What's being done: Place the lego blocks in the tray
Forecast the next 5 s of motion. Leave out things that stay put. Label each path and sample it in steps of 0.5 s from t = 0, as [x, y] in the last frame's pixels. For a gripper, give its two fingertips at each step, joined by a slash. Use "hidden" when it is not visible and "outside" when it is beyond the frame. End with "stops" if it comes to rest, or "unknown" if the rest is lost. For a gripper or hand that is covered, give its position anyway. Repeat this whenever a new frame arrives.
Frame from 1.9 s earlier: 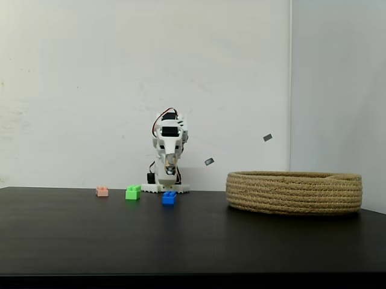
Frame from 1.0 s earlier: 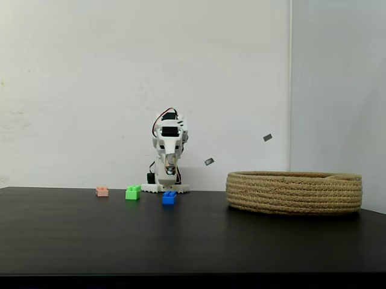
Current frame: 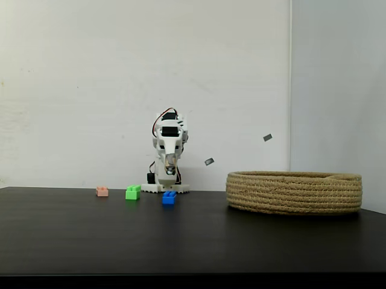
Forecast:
blue lego block: [169, 197] [169, 197] [169, 197] [169, 197] [169, 197] [166, 197] [156, 196] [184, 168] [252, 146] [279, 168] hidden
gripper: [169, 172]/[169, 172] [166, 178]/[166, 178] [161, 175]/[161, 175] [161, 168]/[161, 168] [147, 171]/[161, 162] [145, 195]/[185, 191] [147, 207]/[166, 206] [168, 160]/[175, 157] [251, 147]/[258, 141] [254, 156]/[280, 133] [163, 166]/[193, 158]

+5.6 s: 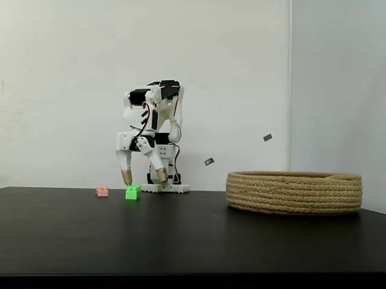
green lego block: [133, 193] [147, 181] [161, 170] [239, 146] hidden hidden hidden hidden hidden hidden hidden
pink lego block: [102, 191] [102, 191] [102, 191] [102, 191] [102, 191] [102, 191] [102, 191] [100, 191] [100, 187] [132, 166] [215, 135]
gripper: [130, 191]/[163, 192] [128, 203]/[159, 204] [144, 193]/[150, 193] [234, 151]/[240, 146] [244, 153]/[269, 127] [144, 177]/[174, 174] [93, 187]/[129, 188] [82, 197]/[118, 200] [84, 204]/[92, 205] [109, 180]/[117, 180] [209, 134]/[217, 129]

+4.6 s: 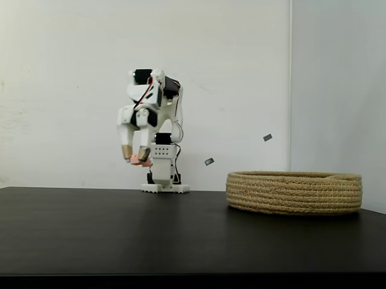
pink lego block: [141, 161] [242, 125] hidden hidden hidden hidden hidden hidden hidden hidden hidden
gripper: [131, 164]/[138, 163] [233, 121]/[241, 114] [222, 127]/[249, 94] [179, 158]/[179, 158] [173, 183]/[173, 183] [173, 184]/[174, 183] [173, 183]/[173, 183] [178, 189]/[178, 189] [175, 189]/[175, 189] stops

